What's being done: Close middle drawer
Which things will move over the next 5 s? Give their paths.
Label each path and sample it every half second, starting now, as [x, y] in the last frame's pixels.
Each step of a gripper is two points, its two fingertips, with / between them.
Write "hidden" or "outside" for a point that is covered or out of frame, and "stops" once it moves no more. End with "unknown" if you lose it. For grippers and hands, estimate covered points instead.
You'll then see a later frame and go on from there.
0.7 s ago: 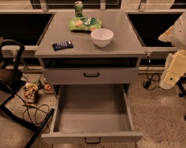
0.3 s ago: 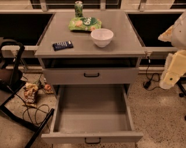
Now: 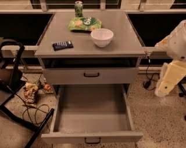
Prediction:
gray drawer with black handle: [92, 115] [92, 115] [92, 115] [92, 115] [92, 115] [92, 115] [92, 115] [92, 115] [92, 113] [92, 110] [92, 103]
robot gripper: [155, 46]/[159, 95] [143, 81]/[143, 110] [132, 118]/[133, 131] [125, 144]/[128, 147] [126, 147]/[127, 147] [121, 147]/[122, 147] [116, 147]/[117, 147] [111, 146]/[112, 147] [108, 143]/[108, 145] [106, 138]/[106, 140] [104, 130]/[105, 132]

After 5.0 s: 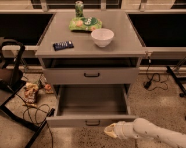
gray drawer with black handle: [92, 103] [92, 101] [92, 97] [92, 92] [92, 90] [92, 90] [92, 89] [92, 87] [92, 85] stops
robot gripper: [104, 130]/[105, 132] [103, 122]/[103, 124] [100, 114]/[101, 116] [98, 107]/[99, 108] [97, 103]/[97, 104] [97, 103]/[97, 104] [99, 100]/[97, 107] [101, 97]/[96, 111] [104, 94]/[95, 114] [101, 98]/[95, 111] [98, 104]/[97, 107]

